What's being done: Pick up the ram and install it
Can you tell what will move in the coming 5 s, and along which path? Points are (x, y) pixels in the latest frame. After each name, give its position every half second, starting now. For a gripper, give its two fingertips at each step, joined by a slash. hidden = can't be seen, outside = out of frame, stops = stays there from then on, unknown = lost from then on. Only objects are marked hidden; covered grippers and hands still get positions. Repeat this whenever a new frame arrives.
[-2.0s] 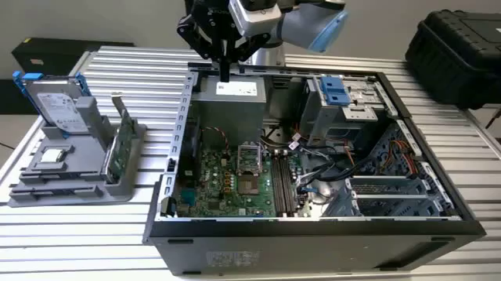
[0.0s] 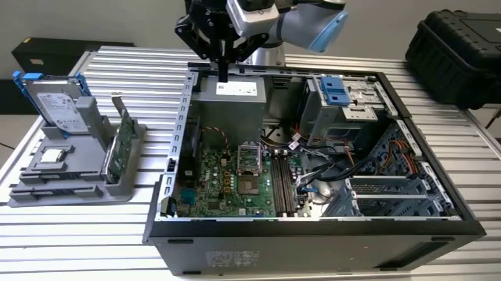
gripper: (223, 79)/(223, 79) (221, 79)/(221, 79) (220, 79)/(220, 79) (218, 79)/(218, 79) (216, 79)/(216, 79) (213, 79)/(213, 79) (210, 80)/(210, 80) (208, 80)/(208, 80) (205, 80)/(205, 80) (203, 80)/(203, 80) (200, 80)/(200, 80)

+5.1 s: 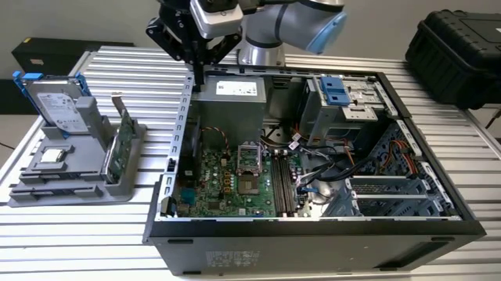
gripper: (200, 80)/(200, 80) (197, 81)/(197, 81) (194, 81)/(194, 81) (192, 82)/(192, 82) (189, 82)/(189, 82) (186, 83)/(186, 83) (184, 84)/(184, 84) (181, 85)/(181, 85) (178, 86)/(178, 86) (175, 87)/(175, 87) (172, 88)/(172, 88)

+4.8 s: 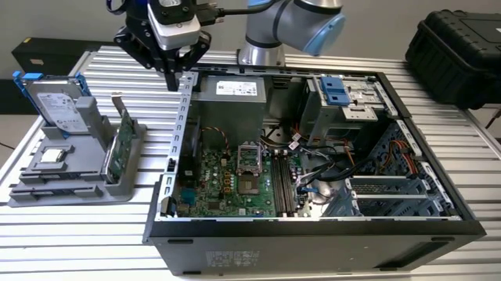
gripper: (173, 87)/(173, 87) (170, 88)/(170, 88) (167, 89)/(167, 89) (163, 89)/(163, 89) (159, 90)/(159, 90) (155, 91)/(155, 91) (152, 91)/(152, 91) (148, 92)/(148, 92) (146, 92)/(146, 92) (144, 93)/(144, 93) (140, 93)/(140, 93)

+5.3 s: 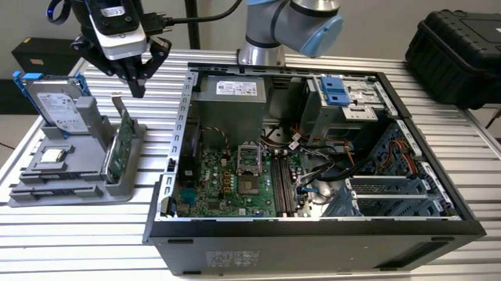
gripper: (138, 94)/(138, 94) (135, 94)/(135, 94) (132, 95)/(132, 95) (128, 96)/(128, 96) (124, 97)/(124, 97) (116, 98)/(116, 98) (110, 99)/(110, 99) (104, 101)/(104, 101) (98, 102)/(98, 102) (91, 103)/(91, 103) (84, 104)/(84, 104)

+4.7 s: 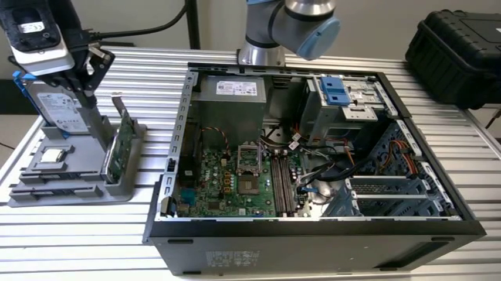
gripper: (88, 104)/(88, 104) (81, 105)/(81, 105) (76, 105)/(76, 105) (70, 105)/(70, 105) (65, 105)/(65, 105) (61, 105)/(61, 105) (57, 105)/(57, 105) (55, 106)/(55, 106) (52, 106)/(52, 106) (50, 106)/(50, 106) (47, 106)/(47, 106)

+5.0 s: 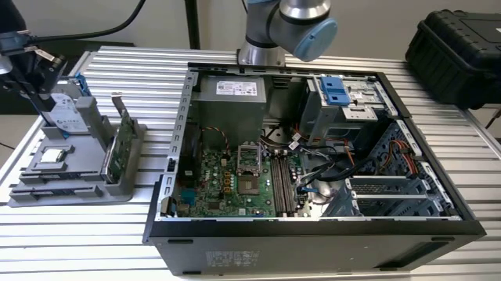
gripper: (47, 106)/(47, 106) (43, 107)/(43, 107) (40, 107)/(40, 107) (38, 108)/(38, 108) (37, 108)/(37, 108) (37, 108)/(37, 108) (37, 108)/(37, 108) (61, 103)/(3, 100) stops

